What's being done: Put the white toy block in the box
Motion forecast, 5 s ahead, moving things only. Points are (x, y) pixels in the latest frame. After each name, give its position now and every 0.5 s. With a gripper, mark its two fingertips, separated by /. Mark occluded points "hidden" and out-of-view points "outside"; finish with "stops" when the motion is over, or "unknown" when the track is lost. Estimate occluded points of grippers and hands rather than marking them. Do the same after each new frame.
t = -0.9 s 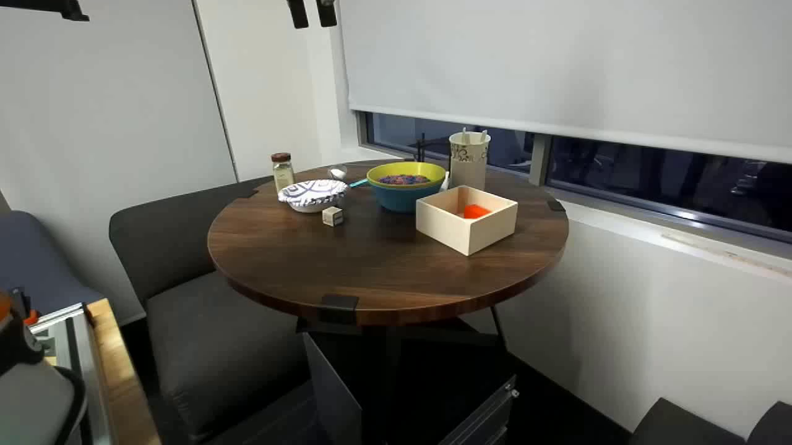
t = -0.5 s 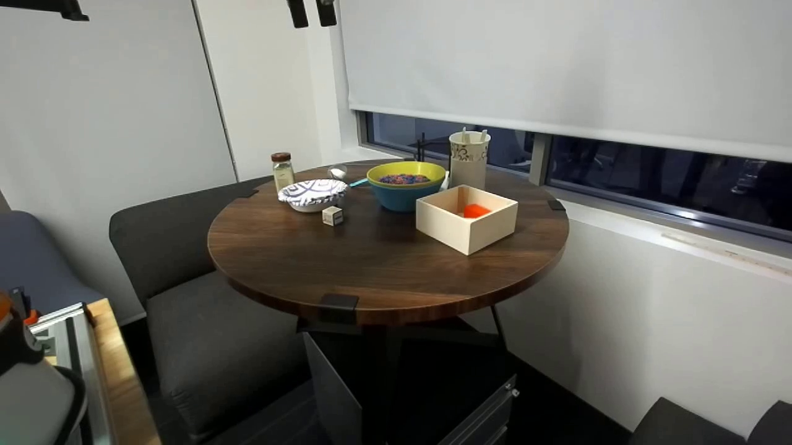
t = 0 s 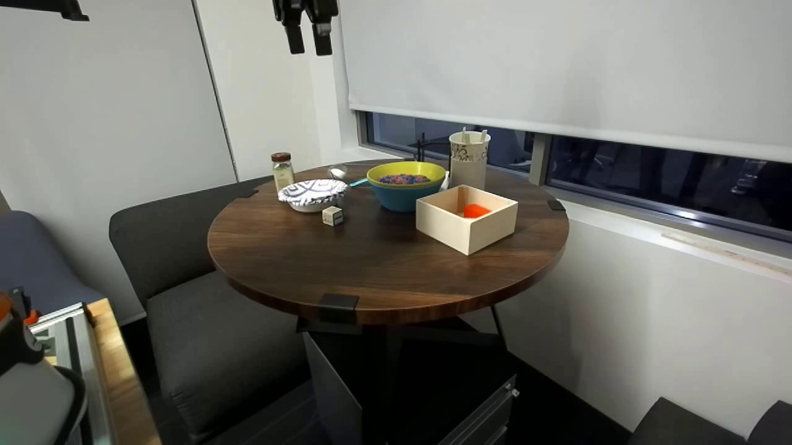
white toy block: (333, 216) (333, 216) (333, 216) (333, 216) (333, 216) (337, 218) (340, 219) (381, 181) (420, 150) (443, 170) (455, 198)
gripper: (326, 54)/(300, 53) (322, 119)/(299, 109) (326, 176)/(305, 159) (331, 202)/(308, 184) (332, 218)/(306, 202) (352, 219)/(323, 208) (352, 227)/(333, 221) (380, 205)/(369, 202) (432, 152)/(420, 150) (452, 179)/(440, 175) (464, 207)/(453, 203)

